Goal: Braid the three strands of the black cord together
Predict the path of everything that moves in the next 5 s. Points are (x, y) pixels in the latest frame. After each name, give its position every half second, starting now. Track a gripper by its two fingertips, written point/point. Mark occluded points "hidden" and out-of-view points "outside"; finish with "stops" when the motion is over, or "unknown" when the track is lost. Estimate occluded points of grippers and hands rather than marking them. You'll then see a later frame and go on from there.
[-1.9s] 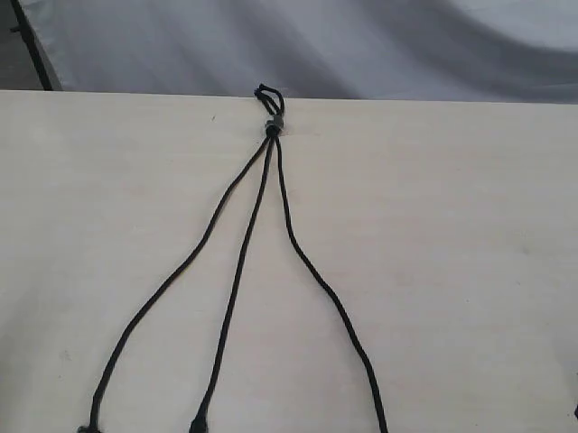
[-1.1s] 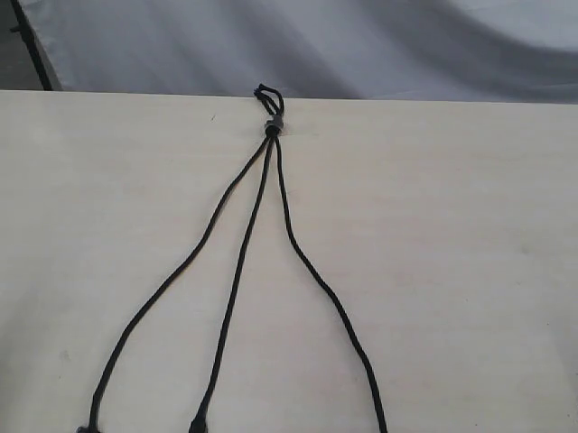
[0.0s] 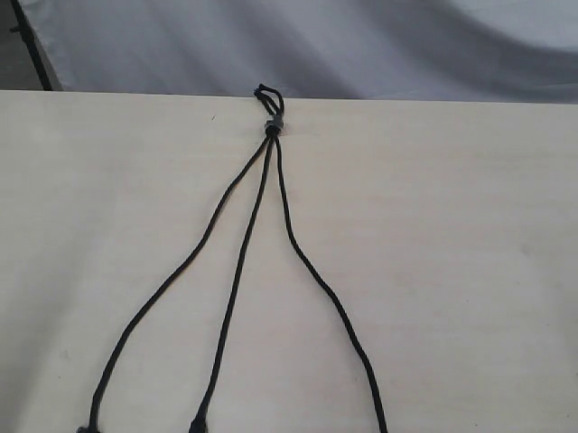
black three-strand cord: (246, 272) (246, 272) (249, 272) (253, 271) (256, 271) (273, 252) (285, 248) (289, 251) (292, 251) stops
robot's left gripper: outside outside outside outside/(25, 243) outside/(26, 242) outside/(26, 242) outside/(26, 242) outside/(26, 242) outside/(26, 241) (10, 241)/(10, 241) (180, 226)/(180, 226)
robot's right gripper: outside (364, 290)/(366, 290) (223, 347)/(260, 328) (205, 353)/(241, 334) (230, 337)/(232, 336) (351, 217)/(352, 216) (428, 218)/(430, 217) (432, 255)/(434, 254) (432, 253)/(440, 248) (399, 211)/(464, 179) (435, 87)/(526, 51)

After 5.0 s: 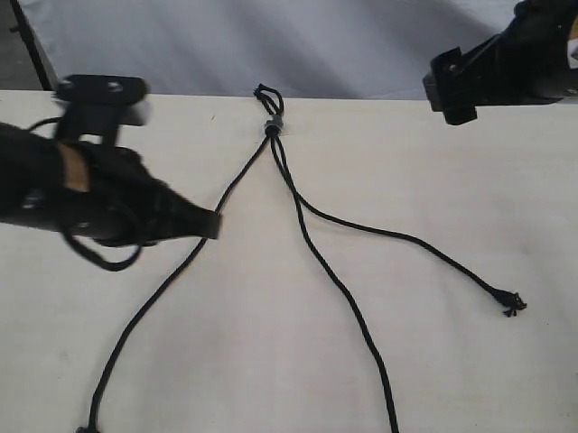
black three-strand cord: (294, 251) (294, 251) (294, 251) (264, 243) (235, 240) (232, 244) (275, 245) (279, 242) (272, 238) (263, 235) (261, 238)
robot's left gripper: (180, 226)/(180, 226) (311, 274)/(353, 291) (333, 287)/(370, 300) (288, 297)/(289, 299) (169, 245)/(171, 246) (150, 260)/(151, 261) (268, 297)/(269, 298) (166, 232)/(168, 232) (158, 191)/(160, 191) (103, 180)/(105, 181) (99, 227)/(125, 232)
robot's right gripper: (435, 87)/(526, 51) (523, 82)/outside (527, 69)/outside (517, 68)/outside (501, 66)/outside (489, 66)/outside (484, 66)/outside (483, 66)/outside (478, 65)/outside stops

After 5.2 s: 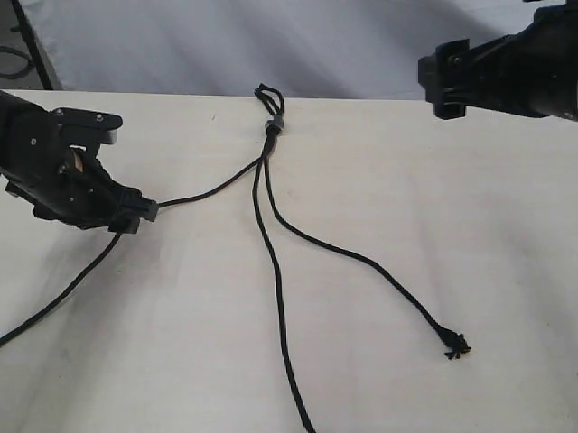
black three-strand cord: (260, 240) (260, 240) (263, 237) (279, 226) (289, 222) (278, 239) (238, 251) (252, 238) (258, 245) stops
robot's left gripper: (85, 218)/(135, 228) (63, 148)/(112, 161) (65, 145)/(114, 158) (65, 145)/(114, 158) (65, 145)/(114, 158) (65, 145)/(114, 158) (65, 145)/(114, 158) (65, 151)/(115, 162) (68, 153)/(117, 163) (68, 153)/(117, 163) (115, 157)/(162, 171)
robot's right gripper: (427, 69)/(522, 52) (252, 310)/(315, 259) (264, 346)/(304, 311) (337, 179)/(338, 178) (429, 178)/(430, 177) (395, 276)/(396, 275) (299, 262)/(300, 261) (438, 182)/(440, 182) (435, 243)/(436, 242) (430, 244)/(438, 241) (419, 173)/(478, 156)

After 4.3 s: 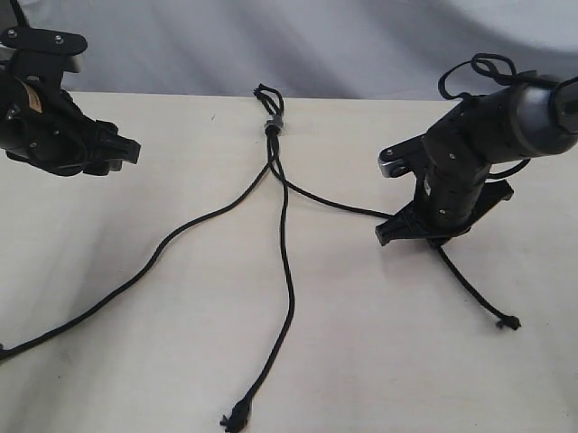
black three-strand cord: (258, 245) (259, 245) (259, 245) (255, 243) (240, 230) (231, 230) (240, 240) (261, 246) (277, 251) (270, 254) (261, 257)
robot's left gripper: (68, 153)/(117, 163) (70, 153)/(119, 163) (229, 218)/(272, 247) (268, 305)/(298, 331) (172, 188)/(174, 189) (125, 232)/(127, 233) (180, 306)/(182, 307) (257, 277)/(259, 279) (159, 260)/(161, 261) (151, 265)/(153, 265) (143, 296)/(148, 298)
robot's right gripper: (433, 243)/(435, 243) (410, 242)/(462, 227) (459, 102)/(530, 87) (448, 127)/(515, 109) (447, 125)/(514, 107) (444, 121)/(511, 104) (444, 121)/(511, 104) (444, 120)/(511, 104) (444, 120)/(511, 104) (440, 129)/(506, 113) (439, 130)/(505, 114)

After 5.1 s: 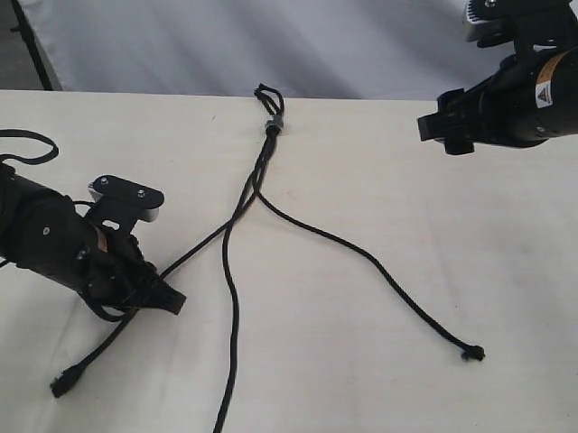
black three-strand cord: (256, 258) (258, 258) (259, 258) (260, 258) (277, 257) (290, 256) (287, 255) (284, 254) (282, 253) (285, 254) (288, 254)
robot's left gripper: (137, 294)/(154, 301) (76, 186)/(127, 198) (30, 191)/(84, 199) (30, 192)/(84, 200) (30, 192)/(84, 200) (30, 193)/(84, 200) (30, 193)/(84, 200) (30, 194)/(84, 201) (29, 196)/(83, 203) (30, 196)/(84, 203) (47, 199)/(100, 205)
robot's right gripper: (438, 130)/(504, 116) (336, 176)/(399, 157) (215, 354)/(265, 308) (238, 358)/(254, 342) (352, 225)/(354, 224) (356, 306)/(357, 304) (292, 222)/(294, 220) (365, 207)/(367, 206) (388, 239)/(390, 238) (394, 245)/(396, 244) (379, 238)/(421, 217)

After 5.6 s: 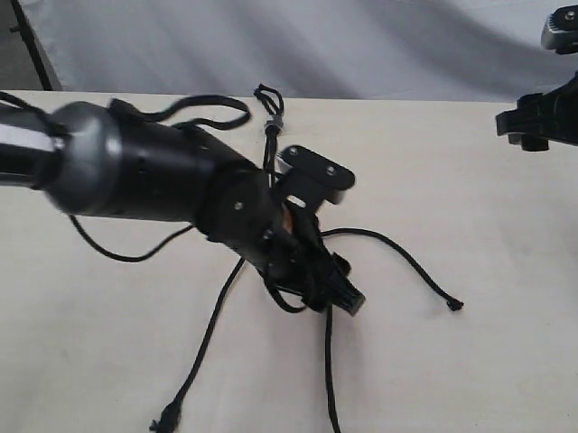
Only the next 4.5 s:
black three-strand cord: (288, 253) (277, 256) (270, 241) (268, 231) (271, 225) (276, 220) (279, 216) (274, 219) (273, 235) (291, 251)
robot's left gripper: (293, 263)/(336, 294) (316, 316)/(331, 331) (289, 225)/(291, 227) (281, 214)/(283, 216) (263, 226)/(265, 228) (247, 190)/(249, 192) (247, 175)/(249, 178) (237, 152)/(239, 154) (192, 245)/(194, 246) (272, 343)/(274, 345)
robot's right gripper: (511, 136)/(571, 129) (502, 133)/(562, 125) (408, 195)/(453, 181) (375, 226)/(400, 213) (421, 235)/(424, 233) (447, 236)/(449, 235) (437, 232)/(454, 223) (419, 222)/(468, 201) stops

